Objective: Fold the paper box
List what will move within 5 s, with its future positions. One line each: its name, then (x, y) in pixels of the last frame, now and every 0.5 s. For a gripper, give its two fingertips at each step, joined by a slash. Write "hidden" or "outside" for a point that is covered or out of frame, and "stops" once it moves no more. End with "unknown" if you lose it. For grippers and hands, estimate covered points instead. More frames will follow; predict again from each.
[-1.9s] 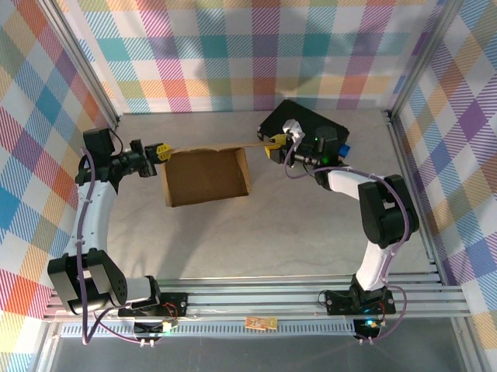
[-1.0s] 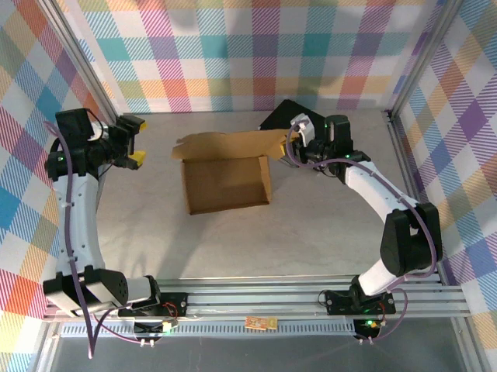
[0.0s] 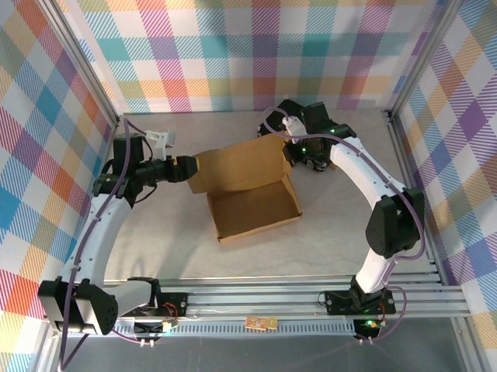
brown cardboard box: (247, 187) (245, 187) (243, 187) (245, 186) (246, 186) (244, 184) (238, 180) (233, 180) (229, 184) (225, 187) (231, 196)
robot's left gripper: (185, 162)/(198, 163) (176, 167)/(194, 172) (187, 166)/(200, 170) (191, 173)/(202, 176) (193, 177)/(197, 178) (196, 175)/(202, 174) (195, 167)/(196, 167) (188, 155)/(188, 155) (181, 171)/(181, 171) (183, 183)/(183, 183) (190, 193)/(190, 193)
robot's right gripper: (286, 154)/(287, 154) (285, 156)/(285, 156) (282, 155)/(282, 155) (282, 153)/(282, 153) (282, 153)/(283, 153) (279, 153)/(280, 153) (273, 155)/(273, 155) (265, 144)/(265, 144) (254, 153)/(254, 153) (254, 165)/(258, 164) (259, 181)/(271, 179)

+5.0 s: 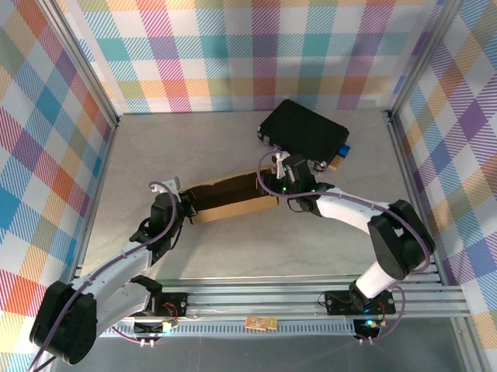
brown cardboard box: (231, 196) (235, 198) (236, 198) (236, 196) (237, 188) (237, 193) (238, 198) (239, 199) (241, 198) (241, 201) (234, 201)
robot's left gripper: (190, 193)/(190, 193) (193, 195)/(194, 195) (194, 194)/(195, 194) (194, 194)/(195, 194) (190, 216)/(201, 213) (183, 223)/(195, 212) (190, 212)/(199, 203) (198, 211)/(206, 204) (201, 207)/(206, 204) (200, 206)/(201, 205) (192, 205)/(192, 205)
robot's right gripper: (259, 181)/(271, 179) (271, 185)/(285, 187) (261, 170)/(269, 185) (251, 169)/(253, 175) (261, 196)/(261, 196) (263, 207)/(263, 207) (266, 213)/(266, 213) (267, 206)/(277, 216) (291, 161)/(302, 169) (277, 164)/(287, 170) (271, 178)/(282, 186)

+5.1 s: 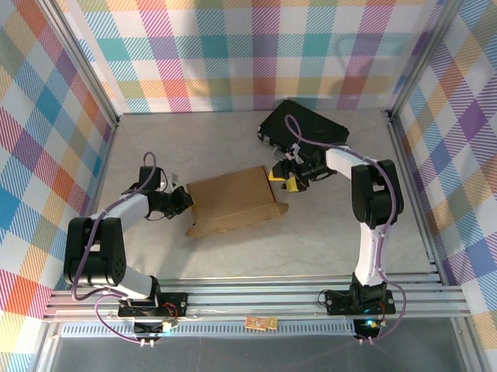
brown cardboard box: (233, 202) (232, 200) (229, 197) (238, 175) (245, 170) (244, 169) (244, 168) (242, 172) (229, 191) (227, 192) (226, 187)
robot's left gripper: (192, 205)/(192, 205) (191, 205)/(191, 205) (182, 206)/(188, 201) (161, 181)/(171, 156) (193, 184)/(194, 156) (202, 188)/(200, 163) (208, 185)/(206, 166) (204, 188)/(202, 173) (190, 208)/(188, 193) (187, 211)/(185, 197) (187, 203)/(186, 190)
robot's right gripper: (270, 180)/(281, 188) (256, 187)/(265, 196) (252, 186)/(257, 193) (266, 164)/(270, 175) (273, 160)/(276, 173) (273, 158)/(277, 172) (273, 158)/(276, 172) (273, 156)/(279, 175) (298, 143)/(307, 157) (287, 174)/(301, 173) (278, 173)/(290, 164)

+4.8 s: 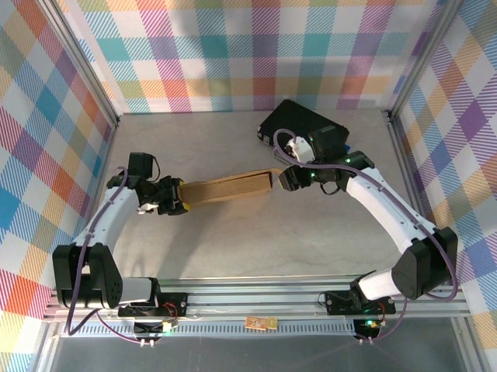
brown cardboard box: (226, 188) (226, 184) (226, 181) (223, 177) (223, 173) (223, 173) (228, 184) (232, 190) stops
robot's left gripper: (188, 206)/(186, 192) (187, 201)/(186, 187) (188, 198)/(186, 184) (188, 195)/(186, 181) (188, 191)/(186, 178) (188, 188)/(186, 174) (194, 214)/(192, 200) (198, 211)/(195, 198) (198, 205)/(195, 192) (199, 204)/(195, 191) (197, 205)/(192, 189)
robot's right gripper: (283, 179)/(296, 171) (275, 167)/(283, 160) (275, 168)/(276, 167) (270, 166)/(270, 166) (269, 166)/(269, 166) (268, 162)/(268, 162) (276, 174)/(276, 174) (276, 172)/(276, 172) (276, 169)/(276, 169) (279, 176)/(279, 176) (278, 175)/(278, 175)

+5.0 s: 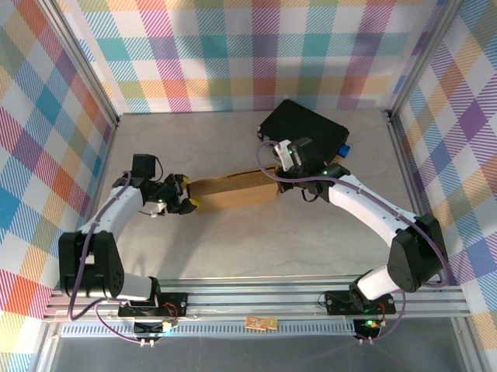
robot's left gripper: (198, 204)/(193, 189) (182, 213)/(181, 186) (155, 183)/(160, 178) (167, 181)/(178, 182) (174, 179)/(183, 181) (183, 180)/(183, 180) (184, 182)/(184, 182) (185, 185)/(185, 185) stops

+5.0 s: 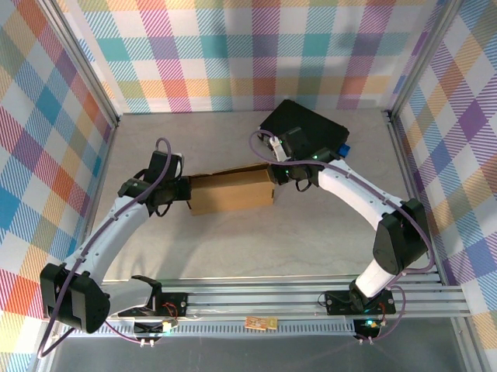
robot's right gripper: (271, 174)/(278, 172) (271, 182)/(281, 178) (269, 181)/(281, 177) (268, 145)/(282, 149) (261, 152)/(274, 179) (260, 148)/(267, 175) (262, 151)/(269, 177) (264, 153)/(271, 182) (260, 157)/(267, 180) (261, 163)/(267, 181) (262, 166)/(268, 183)

